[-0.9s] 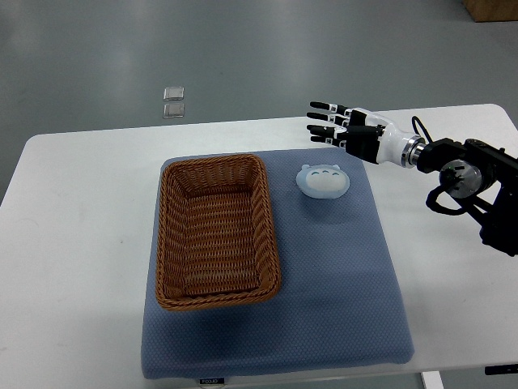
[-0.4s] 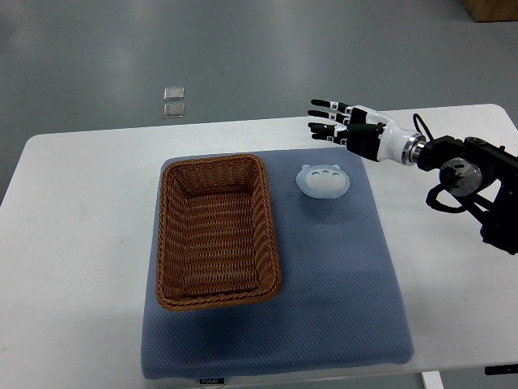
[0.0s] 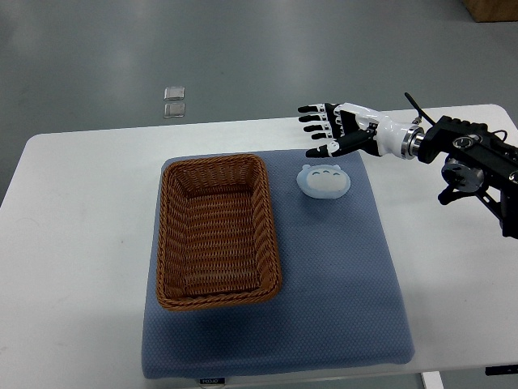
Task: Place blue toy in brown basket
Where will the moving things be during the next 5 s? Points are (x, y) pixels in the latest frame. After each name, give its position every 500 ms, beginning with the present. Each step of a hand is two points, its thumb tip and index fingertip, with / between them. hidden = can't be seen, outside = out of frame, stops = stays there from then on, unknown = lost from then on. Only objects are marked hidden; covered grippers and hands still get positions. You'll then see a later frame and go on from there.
light blue plush toy: (323, 182) (323, 182) (323, 182) (323, 182) (322, 183) (318, 173) (281, 158) (213, 182) (194, 223) (198, 247) (198, 257)
five-fingered robot hand: (307, 153)/(299, 109) (322, 184)/(295, 135) (329, 192)/(301, 145) (331, 196)/(304, 156) (324, 197)/(302, 168) (316, 184)/(301, 159) (279, 167)/(266, 141) (212, 192)/(192, 167) (195, 226)/(172, 196) (222, 216)/(189, 161) (270, 158)/(261, 117)

